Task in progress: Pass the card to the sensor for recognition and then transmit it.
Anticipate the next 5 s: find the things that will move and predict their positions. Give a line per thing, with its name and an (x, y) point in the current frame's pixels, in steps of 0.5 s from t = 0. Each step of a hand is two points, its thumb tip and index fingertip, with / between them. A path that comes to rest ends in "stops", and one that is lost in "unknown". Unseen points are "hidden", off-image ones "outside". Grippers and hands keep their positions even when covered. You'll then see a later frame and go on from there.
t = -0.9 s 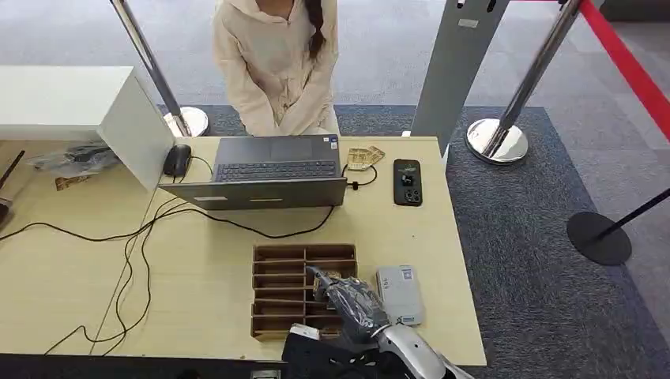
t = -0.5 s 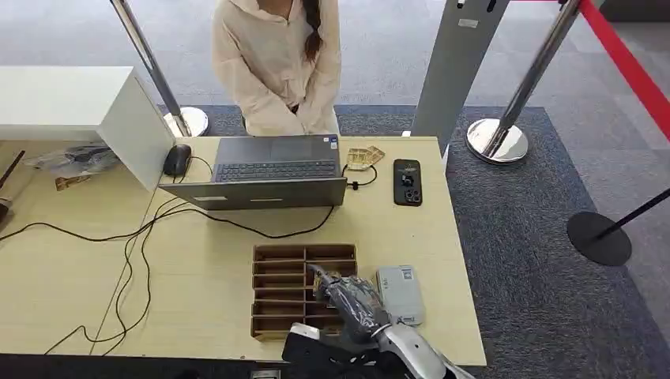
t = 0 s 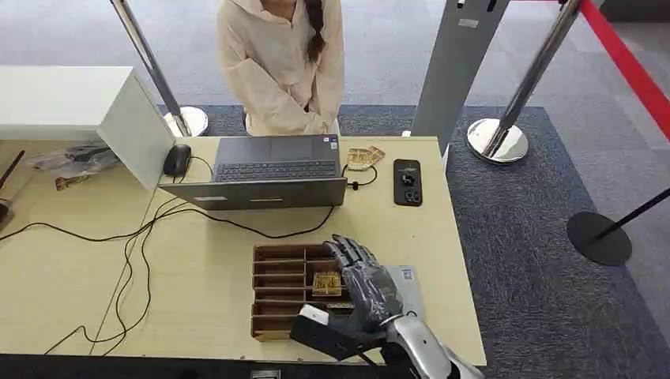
five-fingered robot hand: (344, 283)/(323, 243) (348, 284)/(328, 245) (351, 286)/(332, 247) (354, 287)/(335, 250) (353, 287)/(336, 252) (352, 288)/(336, 255) (348, 289)/(343, 269) (346, 289)/(346, 278) stops

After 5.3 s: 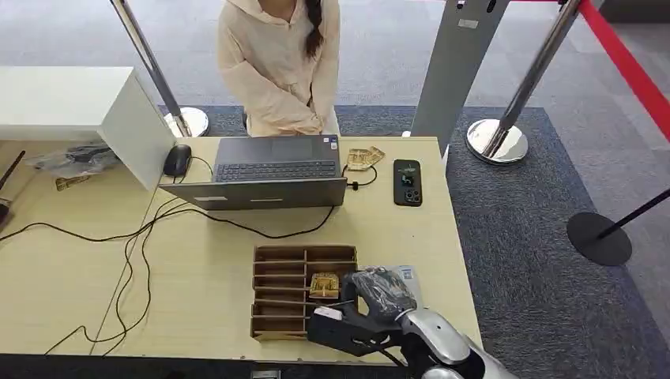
gold patterned card: (325, 286) (325, 286) (337, 260) (350, 234) (354, 195) (351, 135) (334, 114) (325, 112) (336, 130) (358, 162) (357, 162)
gold patterned card: (326, 283) (326, 283) (329, 274) (332, 266) stops
five-fingered robot hand: (343, 287)/(344, 276) (342, 285)/(343, 275) (352, 256)/(349, 249) (361, 227)/(355, 223) (369, 187)/(360, 185) (371, 127)/(361, 125) (350, 107)/(340, 104) (333, 115)/(326, 99) (367, 111)/(365, 62) (431, 94)/(434, 7) (519, 160)/(534, 86)
human hand on the left: outside outside outside outside (317, 94)/(321, 101) (337, 115)/(343, 121) (330, 111)/(332, 120) (325, 111)/(327, 120) (339, 129)/(342, 137) (365, 159)/(370, 165) (310, 125)/(315, 133)

